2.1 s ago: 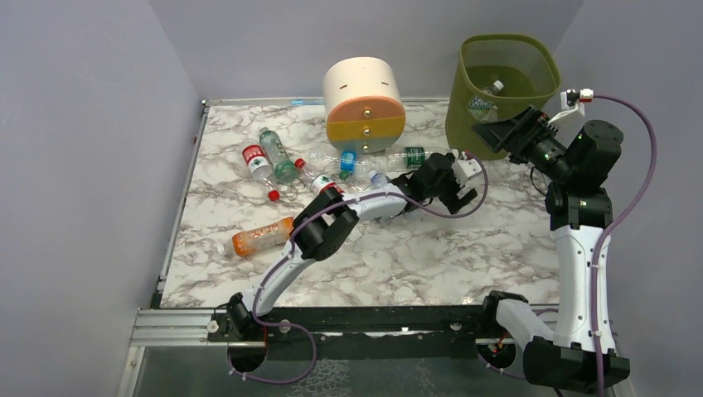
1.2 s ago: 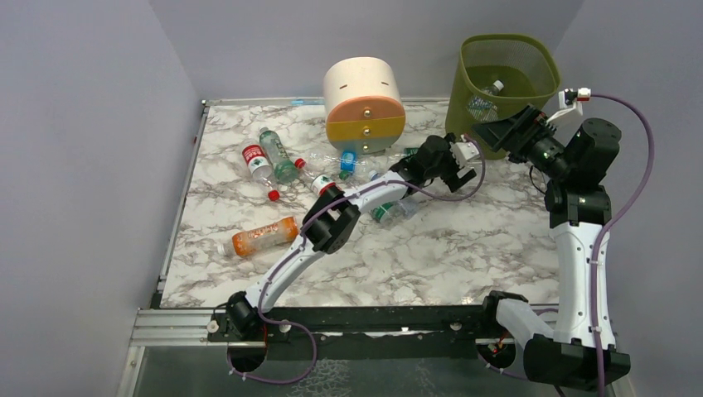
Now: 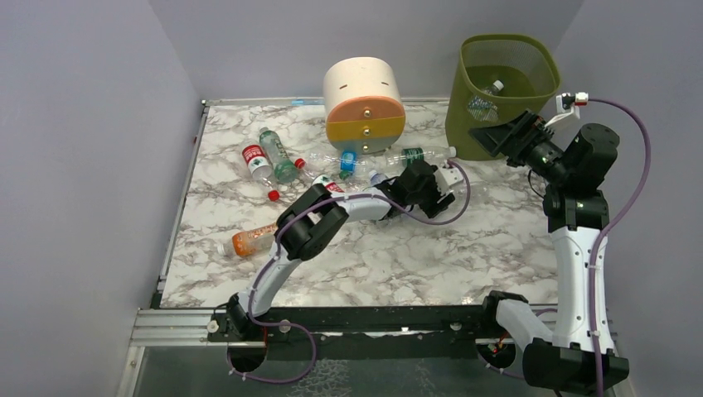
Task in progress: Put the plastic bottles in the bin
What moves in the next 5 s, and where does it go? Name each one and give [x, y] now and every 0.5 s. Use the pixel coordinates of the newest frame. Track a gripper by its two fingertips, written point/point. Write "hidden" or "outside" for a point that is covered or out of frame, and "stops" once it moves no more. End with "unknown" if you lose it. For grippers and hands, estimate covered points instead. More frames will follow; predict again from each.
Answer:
clear unlabeled bottle: [457, 189] [440, 186] [427, 170] [424, 165] [421, 165] [420, 166] [421, 165] [428, 143] [443, 89] [492, 65] [518, 53]
left gripper: [455, 198]/[448, 181] [431, 198]/[423, 183] [417, 191]/[407, 173] [415, 190]/[404, 169] [416, 189]/[404, 169] [421, 189]/[405, 166] [425, 192]/[407, 165] [415, 181]/[395, 158] [387, 172]/[364, 163] [384, 179]/[364, 168] [382, 181]/[364, 170]
right gripper: [468, 132]/[492, 156] [473, 119]/[497, 144] [460, 140]/[484, 159] [451, 148]/[474, 167] [439, 150]/[459, 168] [431, 152]/[449, 169] [428, 150]/[443, 166] [435, 130]/[451, 146] [457, 73]/[479, 94] [512, 51]/[524, 77] [539, 40]/[548, 66]

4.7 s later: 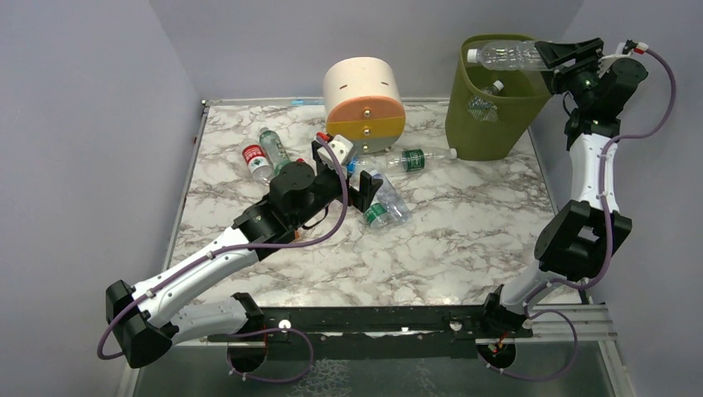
clear unlabeled bottle: [512, 55] [522, 52] [498, 108] [498, 109] [498, 109] hidden [498, 109] stops
left gripper: [382, 182]/[364, 170] [382, 181]/[364, 170] [383, 182]/[366, 170] [390, 188]/[376, 173] [393, 195]/[380, 178] [389, 201]/[372, 185] [382, 203]/[358, 188] [381, 204]/[355, 189] [378, 204]/[352, 190] stops
right gripper: [535, 43]/[543, 70] [543, 37]/[551, 64] [540, 35]/[551, 64] [493, 49]/[511, 76] [442, 78]/[463, 99] [404, 119]/[420, 133] [396, 140]/[402, 154] [393, 142]/[400, 155] [390, 145]/[398, 158] [390, 151]/[400, 164] [392, 158]/[403, 170]

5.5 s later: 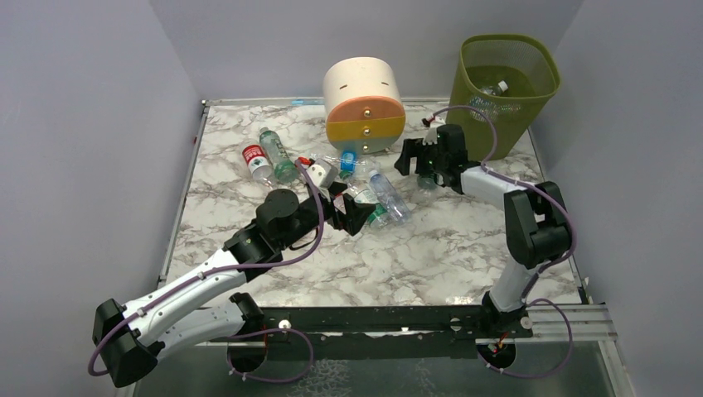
white-capped bottle with dark green label: [428, 168] [432, 171] [427, 168] [424, 158] [421, 147] [418, 126] [414, 70] [437, 43] [497, 36] [485, 51] [478, 82]
left gripper: [376, 206]/[346, 193] [376, 207]/[346, 194] [373, 211]/[344, 196] [366, 218]/[337, 202] [357, 225]/[329, 209] [351, 233]/[323, 216] [357, 243]/[330, 219] [360, 242]/[332, 217] [367, 240]/[343, 213] stops
right gripper: [394, 165]/[405, 175] [410, 155]/[416, 166] [411, 173]/[418, 182] [410, 173]/[419, 181] [409, 168]/[420, 176] [407, 155]/[421, 164] [399, 104]/[421, 119] [420, 66]/[439, 81] [477, 44]/[494, 62] [477, 51]/[497, 67] [481, 49]/[504, 71]

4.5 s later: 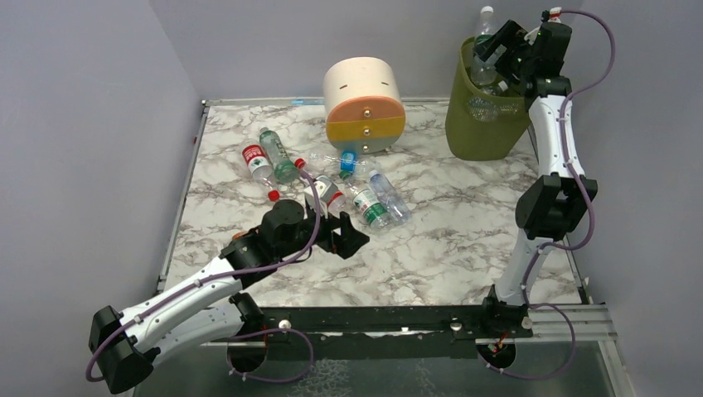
white-capped bottle with dark green label: [484, 52] [478, 82] [478, 82] [478, 82] [478, 82] [478, 82] [478, 82] [478, 82] [478, 82] hidden [478, 82]
pale blue tinted bottle: [389, 196] [389, 196] [389, 196] [389, 196] [389, 196] [387, 196] [386, 195] [384, 177] [391, 142] [432, 78] [497, 40]
right gripper: [477, 52]/[497, 67] [481, 49]/[504, 71] [447, 97]/[468, 113] [414, 144]/[432, 155] [380, 192]/[396, 196] [379, 199]/[393, 202] [379, 202]/[392, 205] [377, 183]/[392, 189] [382, 148]/[398, 158] [423, 85]/[437, 99] [485, 46]/[500, 62]

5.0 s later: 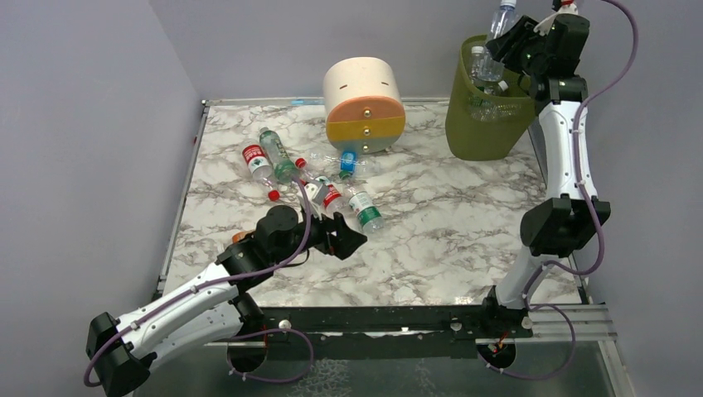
pale blue tinted bottle: [498, 39] [516, 50] [501, 92] [498, 100] stops
green-capped bottle with white and green label: [361, 205] [361, 205] [361, 205] [361, 205] [361, 205] [361, 205] [362, 205] [364, 206] [365, 203] [367, 191] [373, 140]
left gripper: [367, 239]/[338, 212] [370, 238]/[345, 211] [367, 236]/[339, 209] [363, 234]/[332, 207] [360, 235]/[326, 209] [357, 234]/[330, 209] [347, 228]/[323, 202] [332, 220]/[304, 193] stops
right gripper: [485, 45]/[501, 61] [507, 42]/[526, 61] [484, 50]/[508, 70] [405, 113]/[427, 126] [376, 183]/[394, 191] [367, 213]/[379, 220] [361, 219]/[373, 224] [357, 225]/[370, 227] [362, 221]/[375, 224] [367, 214]/[381, 219] [372, 173]/[387, 183]

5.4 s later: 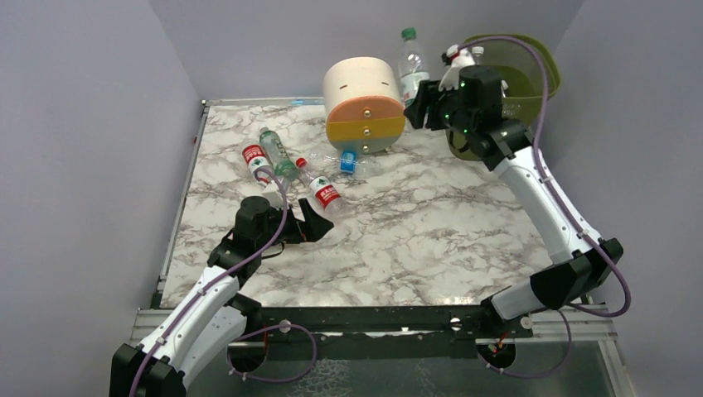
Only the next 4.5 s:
green-capped bottle with white and green label: [414, 75] [474, 22] [511, 26] [525, 35] [497, 85] [506, 97] stops
left gripper: [334, 225]/[302, 198] [334, 225]/[302, 198] [335, 225]/[303, 197] [335, 226]/[303, 198] [335, 227]/[304, 198] [335, 227]/[304, 198] [337, 225]/[303, 197] [335, 219]/[299, 193] [329, 217]/[290, 195] [324, 220]/[281, 200]
right gripper: [404, 113]/[418, 128] [454, 46]/[466, 63] [490, 44]/[502, 59] [502, 54]/[515, 68] [507, 54]/[525, 67] [462, 63]/[486, 81] [389, 128]/[409, 143] [370, 173]/[387, 182] [351, 192]/[366, 199] [330, 204]/[344, 210]

